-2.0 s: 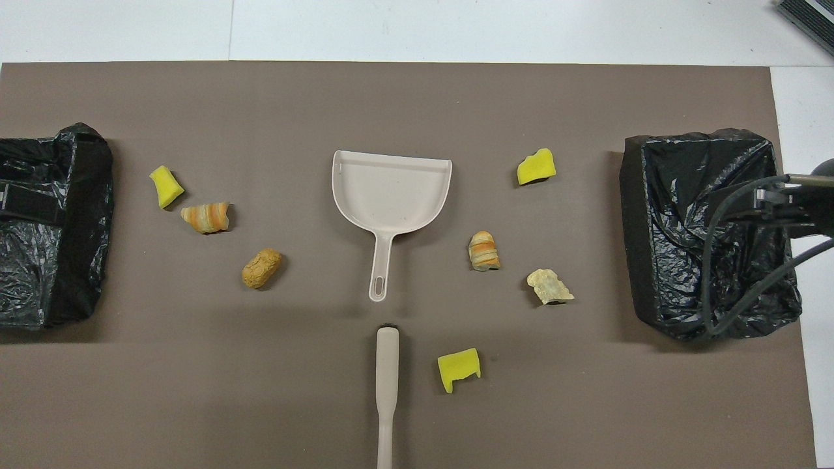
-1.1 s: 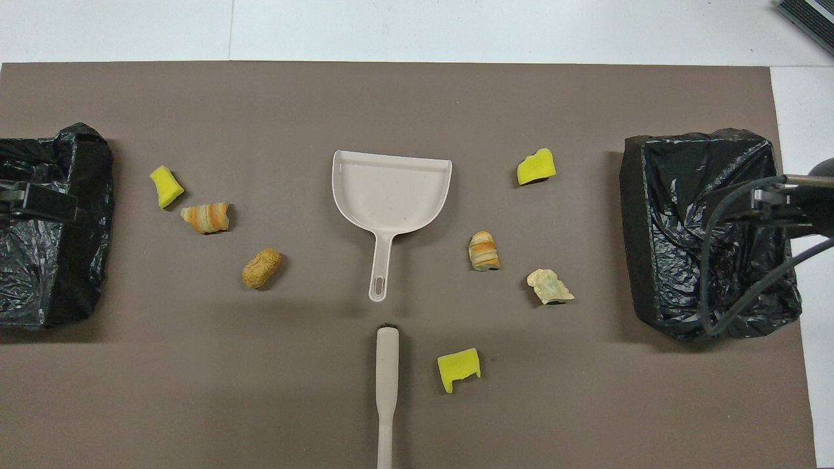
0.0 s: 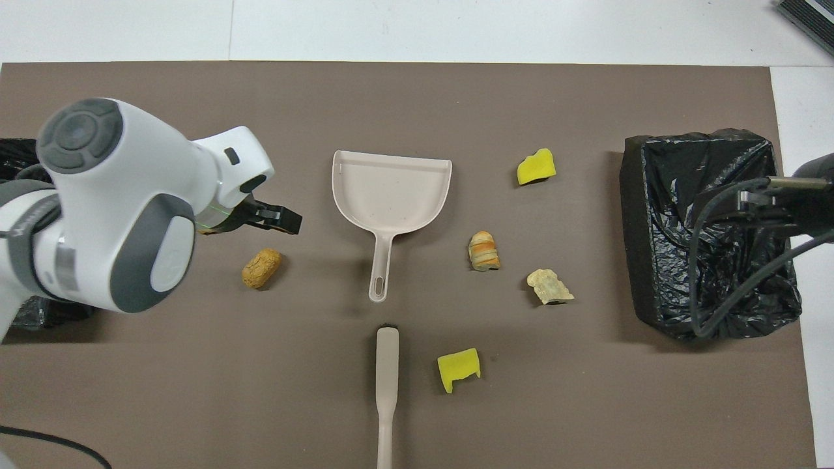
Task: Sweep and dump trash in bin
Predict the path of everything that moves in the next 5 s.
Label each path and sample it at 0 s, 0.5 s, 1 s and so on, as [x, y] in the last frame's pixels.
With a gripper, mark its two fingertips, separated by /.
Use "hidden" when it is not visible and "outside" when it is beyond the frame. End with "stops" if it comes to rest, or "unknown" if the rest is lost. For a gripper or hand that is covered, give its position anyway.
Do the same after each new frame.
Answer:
beige dustpan: [391, 205] [391, 205] [391, 205] [391, 205] [391, 205] [391, 205] [391, 205] [391, 204] [394, 195] [400, 163] [381, 185]
beige hand brush: [387, 401] [387, 401] [387, 401] [387, 401] [387, 401] hidden hidden [357, 404] [319, 399] [259, 357] [195, 283]
brown oval nugget: [262, 268] hidden [262, 268] [262, 268] [262, 268] [262, 268] [262, 268] [262, 268] [262, 268] [261, 266] [240, 231]
robot's left gripper: [293, 225]/[241, 214] [350, 275]/[300, 265] [367, 378]/[317, 367] [402, 427]/[352, 416] [402, 437]/[366, 431] [394, 440]/[373, 437] [374, 446]/[361, 445] [361, 439]/[347, 438] [325, 435]/[311, 435] [264, 387]/[249, 387] [198, 312]/[182, 311]
robot's right gripper: [775, 228]/[697, 219] [718, 199]/[646, 193] [629, 190]/[564, 185] [495, 188]/[438, 181] [408, 220]/[354, 215] [401, 252]/[353, 251] [406, 273]/[359, 271] [397, 271]/[374, 271] [397, 261]/[381, 260] [433, 235]/[416, 240] [451, 227]/[440, 241]

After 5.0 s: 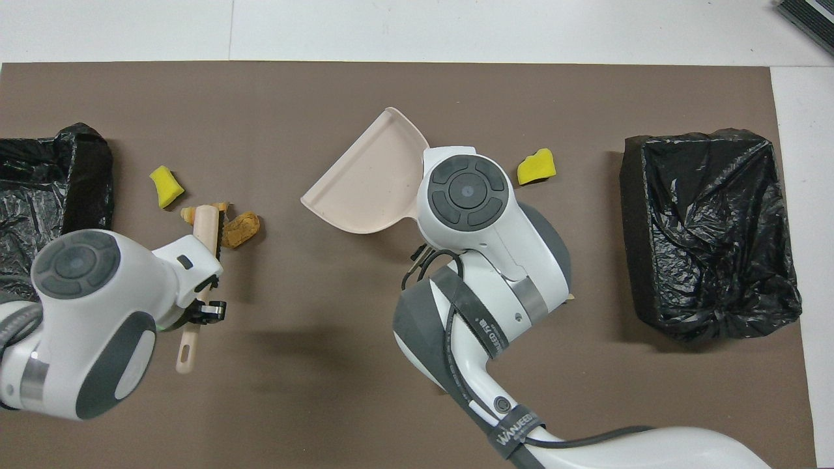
beige dustpan: [380, 184] [383, 211] [393, 219] [395, 237] [397, 247] [399, 249] [399, 249] [401, 248] [412, 253] [432, 263] [442, 293]
beige hand brush: [198, 285] [124, 227] [137, 218] [181, 224] [212, 233] [253, 250] [312, 264] [347, 274] [336, 292] [318, 322] [337, 364]
small yellow sponge piece: [165, 186] [165, 186] [172, 188] [211, 195] [232, 199] [267, 211] [334, 225] [401, 237] [420, 242] [442, 253] [449, 277]
long striped croissant piece: [206, 218] [206, 218] [206, 218] [225, 228] [247, 234] [282, 248] [335, 265] [369, 282] [384, 293] [408, 310] [422, 341]
brown oval nugget: [240, 231] [237, 231] [237, 231] [257, 238] [273, 248] [302, 270] [334, 301] [345, 343] [362, 370] [374, 390] [375, 392]
robot's left gripper: [201, 315]/[185, 315] [124, 257]/[109, 257] [134, 247]/[121, 246] [181, 254]/[168, 252] [221, 261]/[208, 262] [264, 278]/[250, 281] [325, 285]/[313, 289] [372, 299]/[359, 302] [355, 303]/[343, 311] [345, 326]/[337, 339] [366, 360]/[361, 374]
robot's right gripper: [450, 228]/[439, 241] [465, 219]/[461, 236] [468, 212]/[467, 229] [465, 214]/[467, 230] [466, 221]/[469, 237] [467, 224]/[470, 240] [468, 225]/[470, 241] [468, 225]/[471, 241] [475, 221]/[477, 237] [508, 231]/[513, 247] [510, 249]/[517, 264]

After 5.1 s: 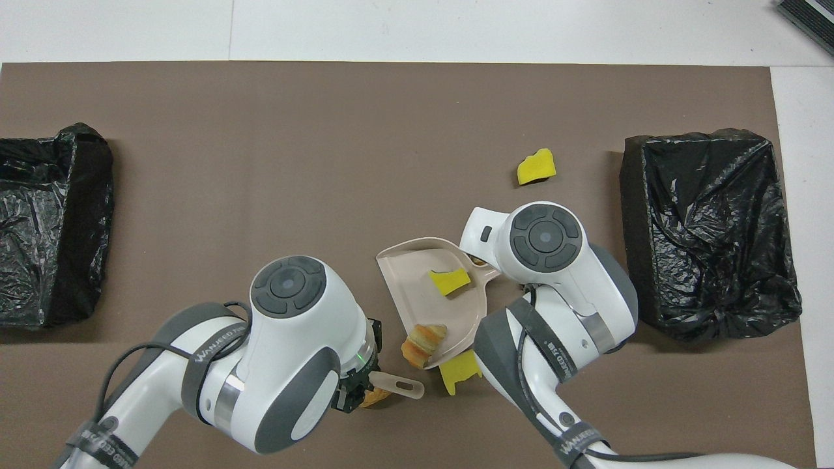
beige dustpan: [443, 296] [444, 329] [443, 332] [442, 332] [445, 322] [449, 311] [454, 297] [485, 273] [568, 245] [674, 244] [748, 233]
beige hand brush: [339, 369] [370, 409] [383, 431] [401, 433] [413, 401] [400, 367] [353, 334] [343, 332] [363, 368] [369, 384] [370, 382]
small yellow sponge piece: [450, 280] [450, 312] [448, 314] [447, 314] [452, 305] [455, 295] [460, 281] [491, 260] [574, 232] [680, 233] [759, 221]
long striped croissant piece: [424, 344] [427, 379] [427, 380] [431, 379] [446, 362] [450, 349] [451, 336] [479, 315] [554, 292] [656, 295] [727, 281]
brown oval nugget: [375, 392] hidden [375, 388] [385, 377] [412, 344] [421, 322] [423, 306] [451, 282] [529, 253] [635, 253] [707, 243]
notched yellow sponge piece: [460, 370] [463, 400] stops
robot's left gripper: [372, 367]/[367, 382] [404, 411]/[400, 427] [432, 445]/[427, 460] [434, 453]/[425, 466] [440, 422]/[428, 429] [423, 391]/[410, 396] [373, 360]/[360, 364] [357, 357]/[343, 361] [376, 397]/[362, 399] [378, 417]/[365, 418] [382, 411]/[367, 413]
robot's right gripper: [511, 252]/[518, 267] [510, 281]/[518, 296] [509, 282]/[517, 297] [508, 281]/[516, 295] [515, 272]/[523, 286] [516, 269]/[522, 284] [525, 260]/[530, 275] [563, 242]/[567, 258] [656, 221]/[658, 239] [775, 227]/[777, 247] outside

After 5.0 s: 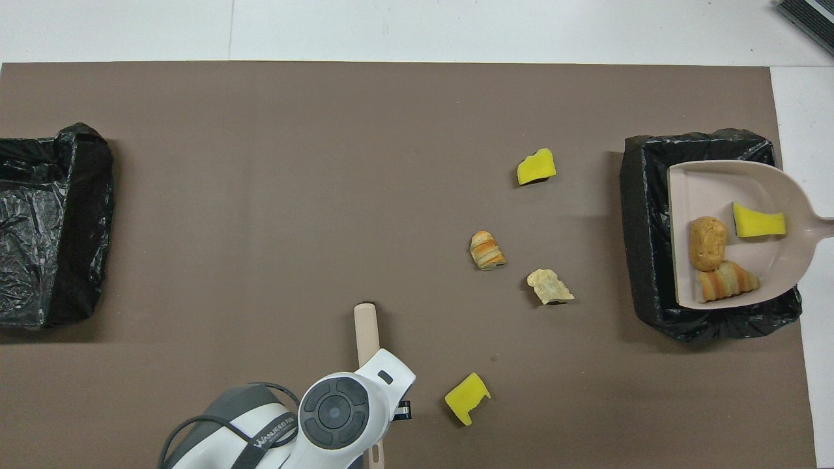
beige dustpan: [748, 233] [753, 223] [758, 230] [774, 233] [769, 233] [786, 228] [779, 198] [686, 165] [580, 111] [476, 114] [418, 131]
small yellow sponge piece: [758, 221] [762, 215] [748, 229] [757, 232] [733, 236] [710, 227] [708, 225] hidden hidden [708, 225] [708, 225]
long striped croissant piece: [727, 281] [723, 271] [721, 279] [704, 284] [697, 284] [702, 270] [701, 271] [701, 271] hidden [701, 271] [701, 271]
brown oval nugget: [708, 244] [705, 232] [665, 247] [668, 259] [667, 258] [666, 257] [666, 257] [666, 257] hidden [666, 257] [666, 257]
robot's left gripper: [382, 411]/[367, 413] [380, 367]/[334, 377] [305, 283]/[255, 294] [233, 232]/[179, 234] [157, 220]/[96, 214] [134, 224]/[67, 216] stops
robot's right gripper: outside outside outside outside outside outside outside [791, 185]/[781, 206] [653, 183]/[633, 197] [500, 196]/[481, 200] [427, 205]/[409, 207]

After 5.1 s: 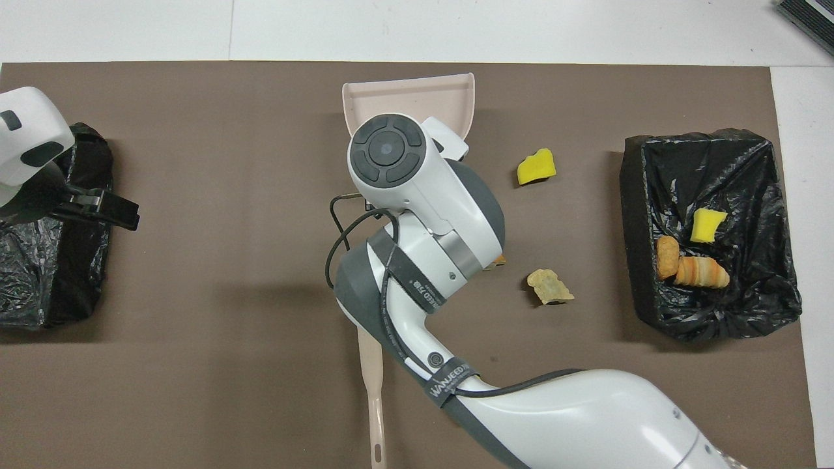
beige dustpan: [412, 133] [379, 142] [370, 162] [368, 174] [370, 176] [370, 176] [370, 176] [370, 176] [370, 176] [371, 176] [360, 167]
robot's left gripper: [129, 221]/[63, 213] [129, 221]/[63, 213] [129, 221]/[63, 213] [129, 221]/[63, 213] [129, 221]/[63, 213] [146, 210]/[80, 201] [258, 187]/[200, 183] [361, 203]/[311, 202] [395, 225]/[348, 223] [385, 224]/[356, 223] [373, 225]/[356, 225]
robot's right gripper: [421, 206]/[404, 208] [388, 210]/[372, 211] [372, 227]/[356, 226] [376, 237]/[360, 237] [396, 223]/[360, 221] [491, 165]/[435, 151] [638, 165]/[569, 149] [738, 194]/[661, 179] [744, 208]/[668, 196] [745, 210]/[668, 202] [737, 223]/[661, 216]

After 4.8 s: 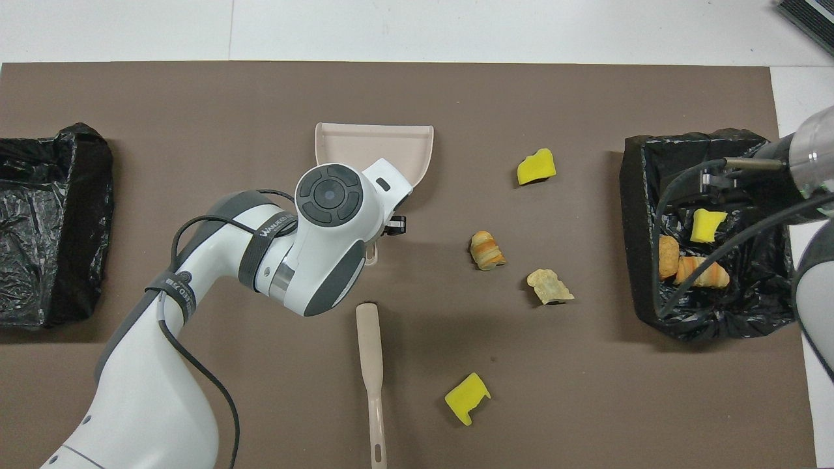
beige dustpan: [373, 176] [334, 149] [267, 132] [250, 150] [247, 173] [247, 194] [243, 204] [244, 207] [247, 208] [278, 243] [305, 281]
beige hand brush: [371, 382] [371, 382] [371, 382] [371, 382] [371, 382] [371, 382] [373, 381] [384, 374] [458, 391] [478, 432] [454, 410]
notched yellow sponge piece: [467, 397] [467, 397] [467, 397] [467, 397] [467, 397] [467, 397] [467, 397] [467, 397] [467, 397] [467, 397] [460, 375]
robot's left gripper: [378, 228]/[362, 228] [337, 203]/[321, 202] [250, 188]/[233, 184] [188, 200]/[176, 190] [187, 210]/[179, 197] [166, 224]/[163, 209] [166, 225]/[164, 209] [166, 225]/[164, 209] [169, 224]/[167, 208] [196, 248]/[196, 231] [235, 301]/[235, 284]
robot's right gripper: [743, 213]/[666, 205] [707, 257]/[631, 255] [587, 334]/[517, 337] [468, 392]/[408, 396] [419, 419]/[366, 425] [394, 432]/[348, 437] [382, 433]/[367, 435] [387, 429]/[372, 428] [448, 453]/[433, 447] outside [407, 463]/[400, 449]

